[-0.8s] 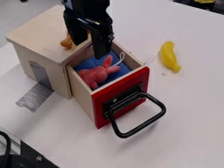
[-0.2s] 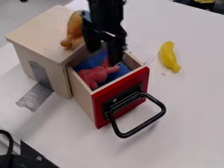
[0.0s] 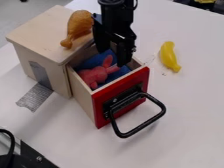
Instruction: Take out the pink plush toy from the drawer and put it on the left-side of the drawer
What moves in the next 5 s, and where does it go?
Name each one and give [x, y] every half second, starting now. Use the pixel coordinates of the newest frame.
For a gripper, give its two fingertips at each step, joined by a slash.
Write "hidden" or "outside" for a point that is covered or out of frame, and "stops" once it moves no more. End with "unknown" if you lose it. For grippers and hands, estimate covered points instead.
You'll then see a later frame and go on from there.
black robot gripper: [104, 51]/[124, 65] [107, 59]/[124, 72] [107, 67]/[119, 77] [103, 73]/[108, 78] [100, 63]/[104, 65] [97, 37]/[101, 40] [96, 42]/[107, 50] [96, 56]/[115, 69] [100, 62]/[120, 75] [104, 67]/[121, 78] [108, 70]/[115, 76]

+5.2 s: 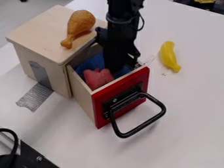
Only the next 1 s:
pink plush bunny: [100, 76] [87, 59] [41, 75]
black robot gripper: [111, 70]/[115, 73] [97, 44]/[101, 47] [51, 57]/[56, 60]

